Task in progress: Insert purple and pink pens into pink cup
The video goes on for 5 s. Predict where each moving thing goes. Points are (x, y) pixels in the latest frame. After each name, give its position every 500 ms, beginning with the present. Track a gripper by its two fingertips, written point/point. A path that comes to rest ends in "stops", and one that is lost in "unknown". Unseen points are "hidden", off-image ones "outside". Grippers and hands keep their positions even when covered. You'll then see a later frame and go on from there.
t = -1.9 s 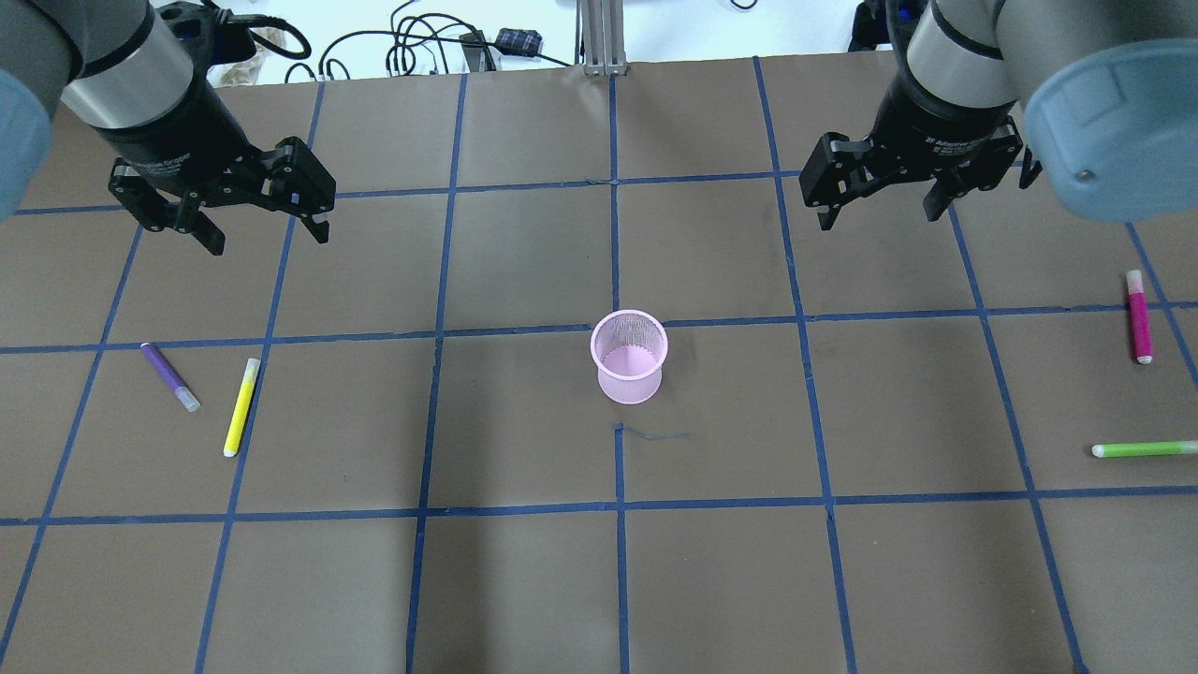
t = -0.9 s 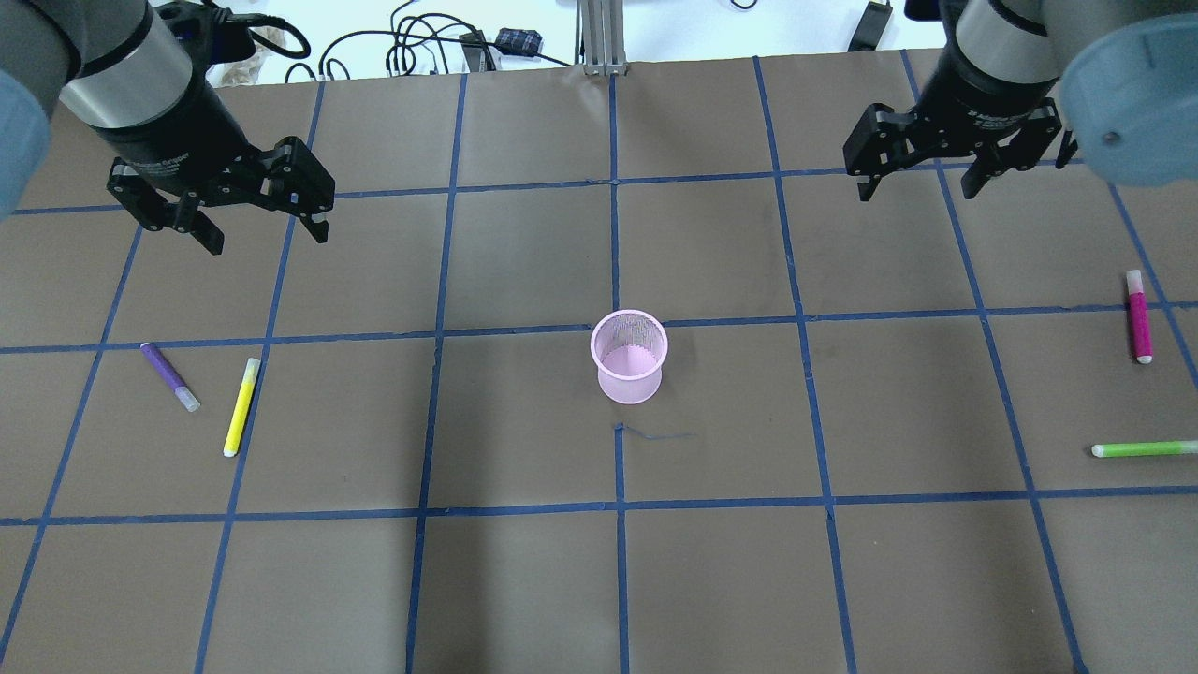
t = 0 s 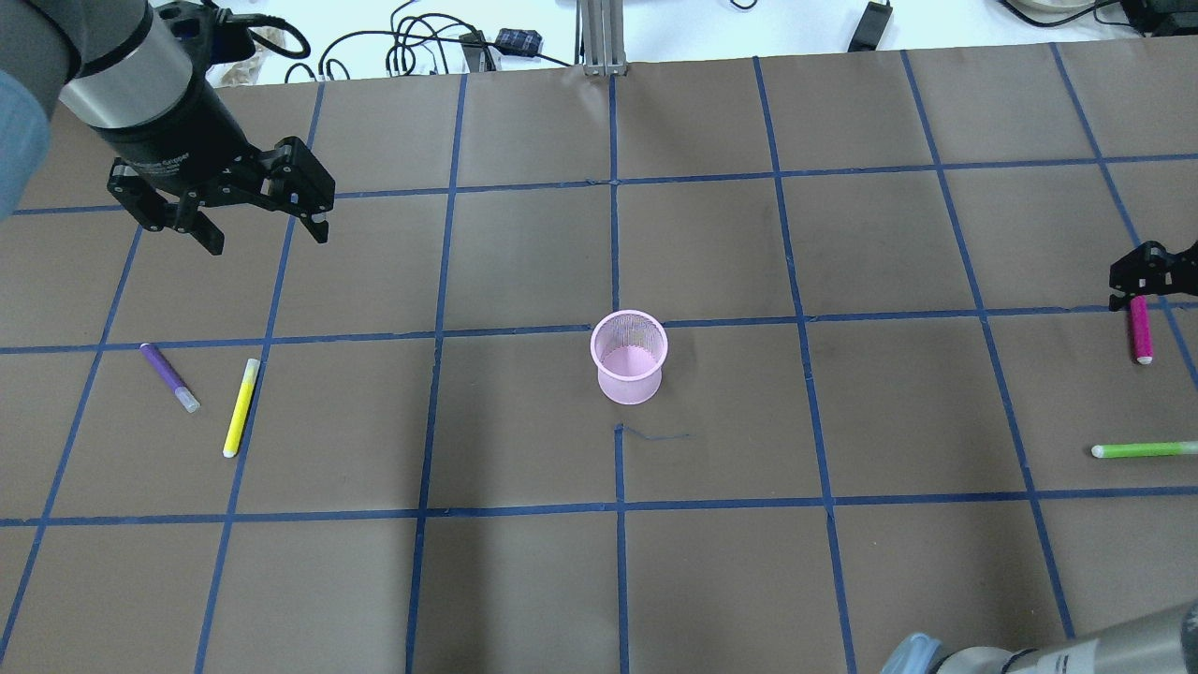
pink pen: (1138, 316) (1138, 316) (1138, 316) (1138, 316) (1120, 313) (1036, 294) (951, 276) (842, 267) (651, 288) (591, 334) (592, 347)
purple pen: (170, 376) (170, 376) (170, 376) (170, 376) (170, 376) (170, 376) (170, 376) (170, 377) (169, 378) (149, 360) (151, 279)
robot's left gripper: (227, 247)/(323, 236) (228, 246)/(323, 235) (181, 250)/(274, 232) (66, 267)/(152, 236) (60, 323)/(132, 288) (85, 360)/(150, 324) (104, 371)/(161, 337) (119, 374)/(167, 345) (134, 371)/(162, 355) (134, 349)/(145, 342) (124, 250)/(136, 244)
robot's right gripper: (1116, 300)/outside (1127, 325)/outside (1129, 340)/(1188, 356) (1129, 349)/(1170, 360) (1130, 351)/(1163, 359) (1147, 340)/(1162, 343) (1032, 284)/(1046, 288) (809, 273)/(821, 279) (618, 298)/(629, 309) (547, 344)/(555, 357) (557, 351)/(564, 364)

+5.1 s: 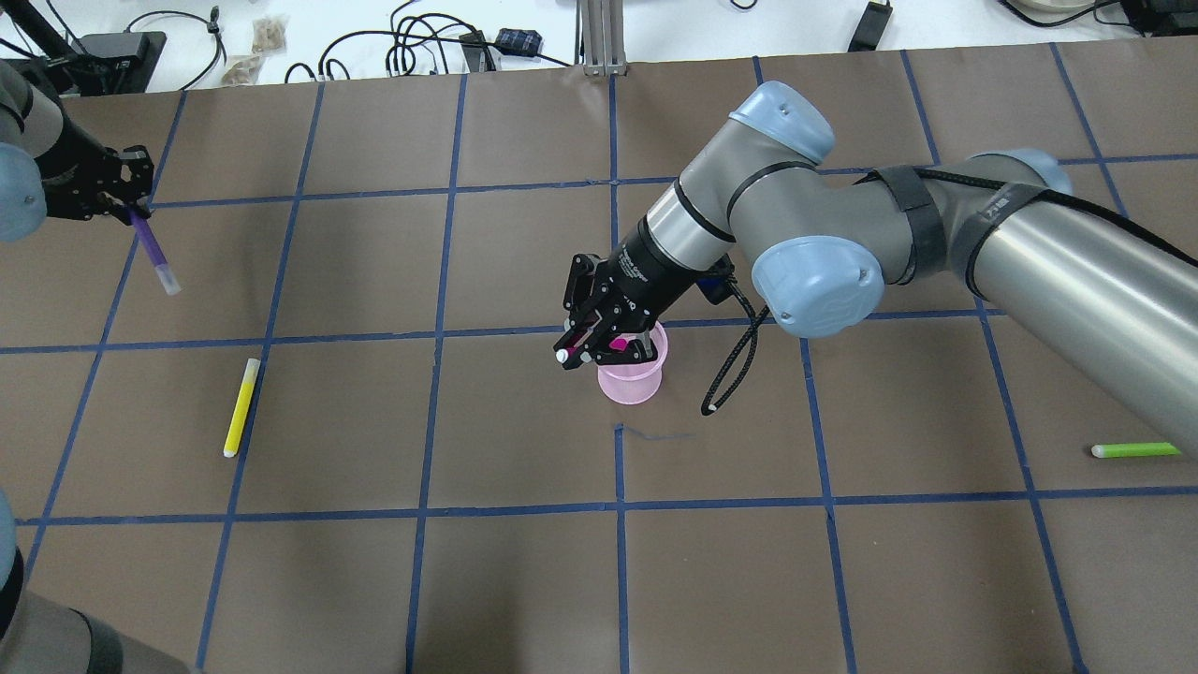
pink pen: (595, 348) (605, 351) (631, 363) (631, 363) hidden hidden hidden hidden hidden hidden (623, 359)
purple pen: (153, 251) (211, 206) (305, 179) (466, 176) hidden hidden (615, 295) (628, 312) (625, 341) hidden (625, 341)
robot's left gripper: (133, 220)/(145, 215) (179, 175)/(193, 170) (278, 145)/(291, 139) (438, 141)/(450, 133) (539, 189)/(550, 180) (581, 252)/(592, 244) (593, 268)/(604, 261) (605, 286)/(616, 279) (593, 302)/(643, 272) (583, 269)/(655, 246) (507, 223)/(585, 212)
robot's right gripper: (560, 352)/(567, 365) (567, 348)/(575, 362) (620, 281)/(649, 332) (732, 200)/(783, 250) (923, 179)/(1010, 207) (953, 154)/(1053, 171) (885, 177)/(982, 189) (879, 189)/(975, 201) (882, 178)/(976, 191) (882, 175)/(977, 188) (868, 171)/(963, 187)

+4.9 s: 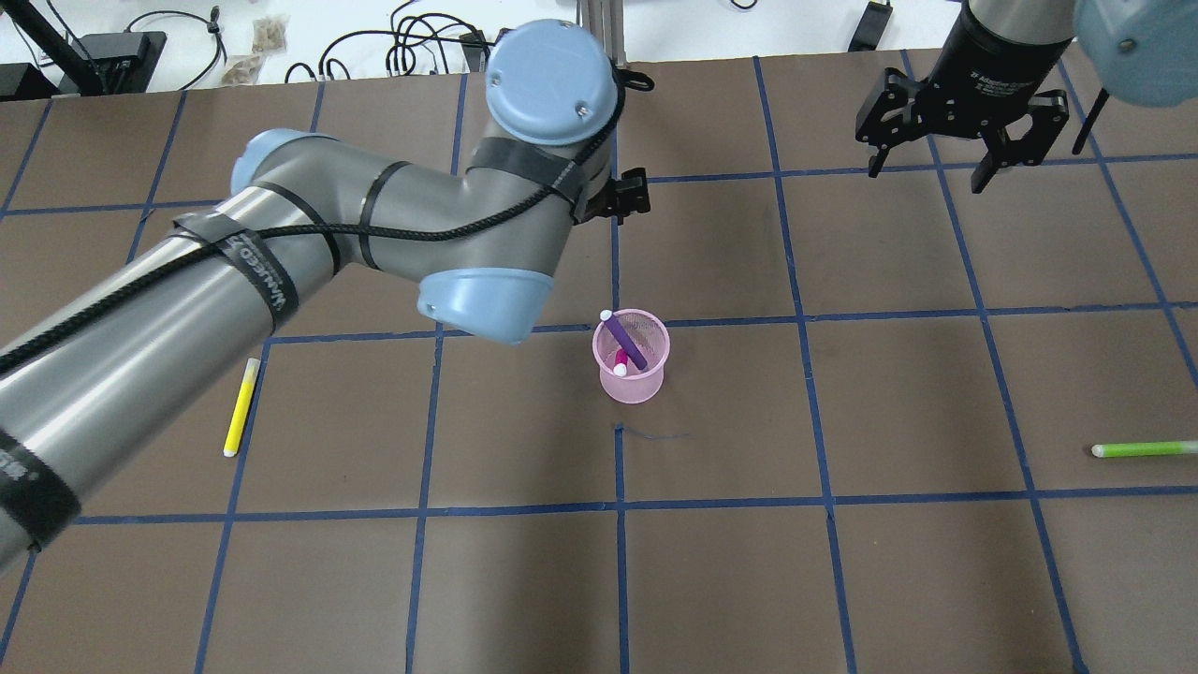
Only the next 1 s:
robot's left gripper: (538, 227)/(616, 217) (388, 215)/(468, 206) (262, 244)/(351, 239)
robot's right gripper: (875, 172)/(970, 187) (817, 178)/(917, 188) (830, 185)/(933, 177)

